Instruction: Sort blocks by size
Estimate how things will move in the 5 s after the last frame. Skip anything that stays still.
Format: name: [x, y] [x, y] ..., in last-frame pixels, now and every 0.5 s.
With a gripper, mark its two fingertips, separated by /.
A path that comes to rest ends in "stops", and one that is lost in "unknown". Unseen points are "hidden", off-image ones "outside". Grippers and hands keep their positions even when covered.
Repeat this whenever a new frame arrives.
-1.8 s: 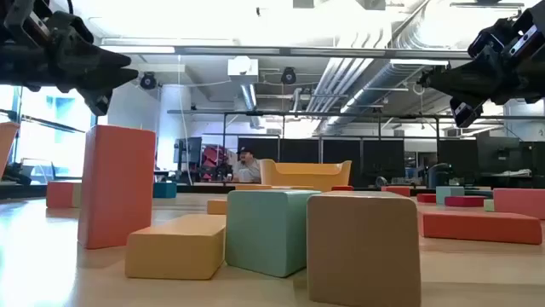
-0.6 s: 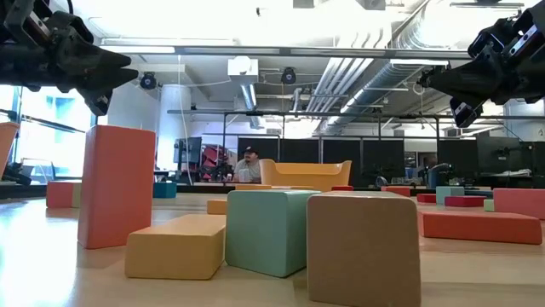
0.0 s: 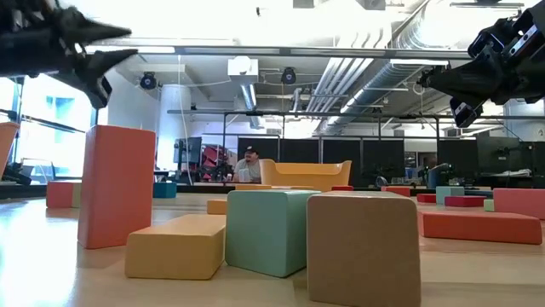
dark teal block: [164, 190] [164, 190] [164, 190] [164, 190] [164, 190] [163, 190] [171, 158] [90, 85] hidden hidden hidden
orange plastic bin: [2, 153] [2, 153] [2, 153] [2, 153] [2, 153] [2, 153] [2, 153] [2, 153] [2, 153] [2, 153] [25, 169]
robot's left gripper: [138, 46]/[133, 35] [153, 69]/[154, 61] [199, 105]/[201, 102] [196, 132]/[198, 133] [168, 178]/[154, 186] [159, 195]/[148, 198] [182, 174]/[178, 174] [102, 85]/[96, 81] outside outside [133, 99]/[97, 69]

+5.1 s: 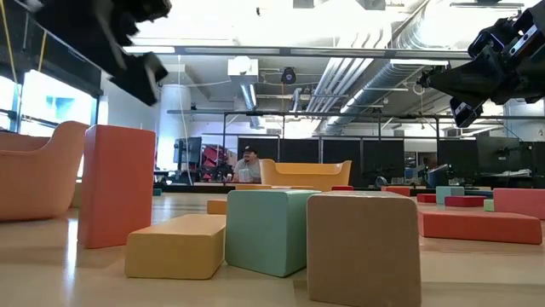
light green block: [86, 195] [86, 195] [88, 195] [89, 195] [89, 195] [89, 195] [82, 193] [73, 195] stops
robot's left gripper: [155, 103]/[126, 78] [136, 154]/[107, 138] [119, 163]/[96, 162] [105, 115]/[83, 105] [137, 132]/[121, 132] [133, 162]/[122, 166] [120, 185]/[108, 189] [160, 146]/[151, 144] [223, 102]/[226, 96] [227, 107]/[229, 105] [237, 104]/[242, 101]
robot's right gripper: [429, 84]/[429, 84] [429, 84]/[429, 84] [429, 84]/[429, 84] [429, 84]/[429, 84] [429, 84]/[429, 84] [429, 84]/[429, 84] [429, 84]/[429, 84] [429, 84]/[429, 84] [429, 84]/[429, 84] [418, 83]/[418, 83] [416, 88]/[416, 89]

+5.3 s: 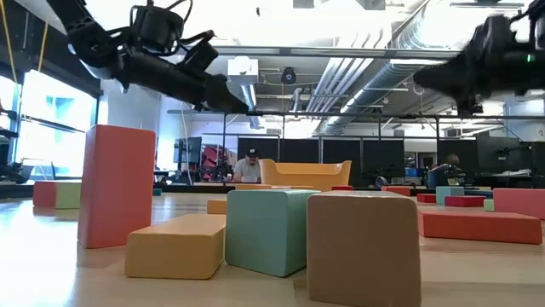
small light teal block: [450, 195] [450, 195] [450, 195] [450, 195] [446, 193] [385, 154] hidden hidden hidden hidden hidden
robot's left gripper: [241, 107]/[248, 108] [246, 92]/[252, 89] [249, 91]/[253, 88] [245, 103]/[249, 101] [245, 105]/[248, 102] [245, 103]/[249, 100] [246, 100]/[250, 98] [242, 110]/[245, 109] [243, 106]/[247, 105] [246, 100]/[249, 96] [248, 90]/[250, 85]
robot's right gripper: [413, 69]/[412, 74] [398, 92]/[401, 98] [433, 159]/[446, 156] [437, 187]/[456, 181] [443, 204]/[456, 199] [365, 154]/[373, 155] [292, 161]/[300, 162] [305, 137]/[314, 136] [406, 135]/[409, 141] [471, 168]/[482, 170] [499, 200]/[508, 192]

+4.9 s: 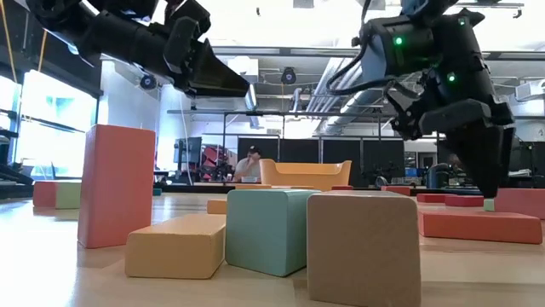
pinkish red block: [522, 204] [526, 204] [526, 204] [522, 204] [520, 205] [521, 205] [522, 205] [519, 205] [503, 201] [427, 134] [331, 36]
robot's left gripper: [247, 93]/[250, 87] [246, 88]/[247, 82] [246, 83]/[245, 76] [242, 89]/[241, 80] [242, 87]/[241, 80] [243, 86]/[242, 79] [243, 86]/[242, 79] [243, 85]/[242, 77] [243, 84]/[242, 77] [242, 85]/[241, 79] [257, 34]/[254, 27]
robot's right gripper: [495, 197]/[505, 190] [481, 203]/[493, 201] [518, 173]/[525, 165] [520, 204]/[531, 197] [430, 180]/[431, 194] [536, 184]/[490, 187] [543, 209]/[496, 200] [540, 215]/[495, 203] [543, 232]/[500, 219] [375, 168]/[368, 168] outside

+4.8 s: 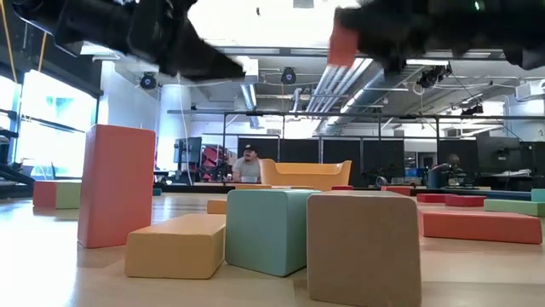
pinkish red block: [344, 41] [312, 30] [280, 19] [258, 24] [258, 31] [198, 86] hidden hidden hidden hidden hidden
robot's left gripper: [246, 70]/[243, 65] [265, 56]/[259, 48] [276, 47]/[271, 34] [276, 40]/[273, 29] [274, 41]/[272, 34] [216, 117]/[214, 117] outside outside outside outside outside
robot's right gripper: [331, 15]/[329, 29] outside outside/[256, 4] [242, 11]/[247, 20] [238, 18]/[245, 31] outside [239, 7]/[248, 19] [237, 1]/[243, 15] [238, 2]/[243, 16] [267, 31]/[270, 42] [417, 100]/[398, 123]

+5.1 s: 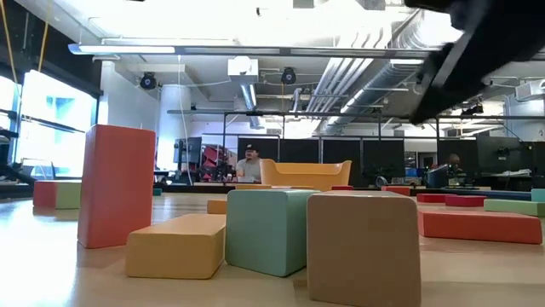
long flat red block: [479, 227] [479, 227] [472, 224] [461, 174] [489, 106] hidden hidden hidden hidden hidden hidden
robot's left gripper: outside [146, 29]/[153, 26] [146, 30]/[153, 26] [146, 28]/[153, 27] [151, 33]/[158, 34] [152, 38]/[160, 39] [153, 39]/[161, 39] [153, 39]/[161, 40] [156, 43]/[164, 44] [156, 44]/[164, 45] [156, 48]/[163, 48]
robot's right gripper: [444, 100]/[417, 128] [478, 202]/[431, 202] [467, 273]/[443, 256] [402, 193]/[399, 194] outside outside outside [448, 99]/[457, 104] [401, 128]/[413, 130] [516, 153]/[515, 162] outside

